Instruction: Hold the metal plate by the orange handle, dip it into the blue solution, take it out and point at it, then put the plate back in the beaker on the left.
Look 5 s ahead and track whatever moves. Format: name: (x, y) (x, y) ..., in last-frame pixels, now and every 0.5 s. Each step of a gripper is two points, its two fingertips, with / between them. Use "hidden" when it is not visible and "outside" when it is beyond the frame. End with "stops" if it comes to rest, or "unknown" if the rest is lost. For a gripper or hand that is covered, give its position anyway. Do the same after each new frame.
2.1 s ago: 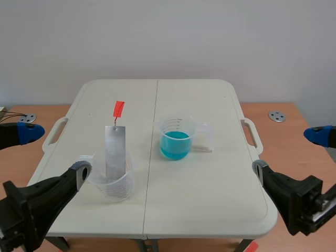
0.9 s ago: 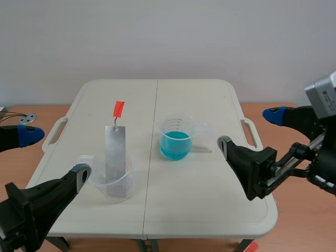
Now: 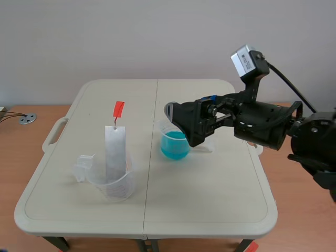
metal plate with orange handle: (116, 155) (116, 155) (116, 155) (116, 155) (116, 155) (115, 155) (113, 155) (106, 140) (99, 129) (93, 133) (87, 117)
robot's right gripper: (173, 107)/(204, 103) (134, 104)/(166, 102) (109, 99)/(143, 101) (92, 105)/(127, 111) (98, 109)/(121, 113) (104, 108)/(116, 110) (110, 108)/(111, 108) (96, 97)/(97, 97) (82, 87)/(83, 87) (75, 97)/(76, 97) (62, 75)/(63, 74)

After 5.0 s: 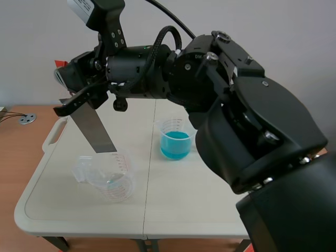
metal plate with orange handle: (87, 117) (93, 93) (135, 79) (158, 67) (176, 54) (184, 47) (175, 53) stops
robot's left gripper: outside outside outside (14, 201)/(14, 201) (73, 151)/(73, 151) (126, 130)/(126, 130) (141, 112)/(141, 112) (148, 103)/(148, 103) (150, 105)/(150, 105) (147, 104)/(147, 104) (55, 120)/(55, 120)
robot's right gripper: (62, 75)/(63, 74) (67, 42)/(68, 42) (122, 26)/(123, 25) outside outside outside outside stops

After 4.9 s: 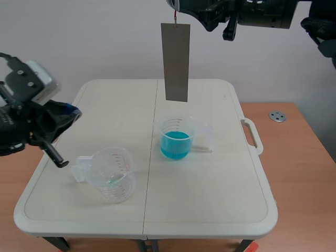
metal plate with orange handle: (175, 52) (176, 53) (176, 59) (178, 84) (179, 93) (178, 108) (176, 118) (174, 120) stops
robot's left gripper: (78, 113)/(78, 113) outside outside outside outside stops
robot's right gripper: outside outside (176, 2)/(176, 2) (176, 39)/(176, 39) (177, 47)/(178, 47) (176, 67)/(177, 67) (175, 87)/(175, 87) stops

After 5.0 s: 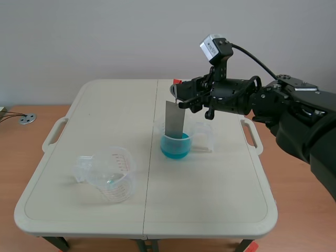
metal plate with orange handle: (174, 120) (175, 120) (177, 118) (183, 108) (181, 89) (173, 72) (169, 60) (171, 59) (173, 57) (173, 59) (173, 60)
robot's left gripper: outside outside outside outside outside outside outside (37, 148)/(37, 148) (115, 121)/(115, 121) (144, 113)/(144, 113) (155, 104)/(155, 104)
robot's right gripper: (176, 90)/(176, 89) (176, 90)/(176, 89) (179, 87)/(180, 87) (183, 70)/(184, 70) (180, 49)/(180, 49) (170, 30)/(171, 30) (171, 2)/(172, 2) outside (173, 2)/(173, 2) (173, 7)/(173, 7) (173, 7)/(173, 7)

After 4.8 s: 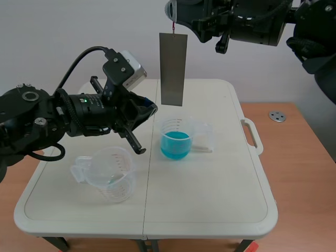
metal plate with orange handle: (173, 60) (173, 60) (173, 60) (173, 60) (172, 59) (170, 57) (168, 56) (150, 63) (127, 72) (106, 90) (89, 111)
robot's left gripper: (153, 109)/(153, 109) (155, 106)/(155, 106) (154, 107)/(154, 107) (78, 104)/(78, 104) outside outside outside outside outside outside outside
robot's right gripper: (173, 7)/(173, 7) (173, 7)/(173, 7) (173, 7)/(173, 7) (173, 7)/(173, 7) (173, 7)/(173, 7) (173, 7)/(173, 7) (170, 1)/(171, 1) (147, 7)/(147, 7) (112, 8)/(112, 8) (88, 33)/(89, 33) (66, 59)/(67, 59)

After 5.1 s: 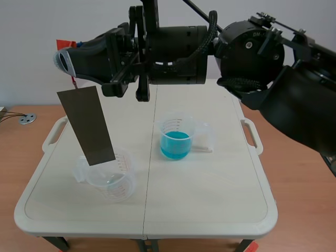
metal plate with orange handle: (86, 115) (86, 113) (86, 115) (94, 130) (93, 154) (101, 171) (102, 166) (110, 157) (113, 155) stops
robot's right gripper: (65, 57)/(66, 57) (65, 56)/(65, 56) (66, 62)/(66, 62) (78, 84)/(78, 84) (74, 113)/(74, 112) (83, 138)/(83, 138) (84, 137)/(89, 134) (91, 118)/(111, 107) (82, 109)/(114, 93) (117, 97)/(147, 77) (169, 89)/(199, 68)

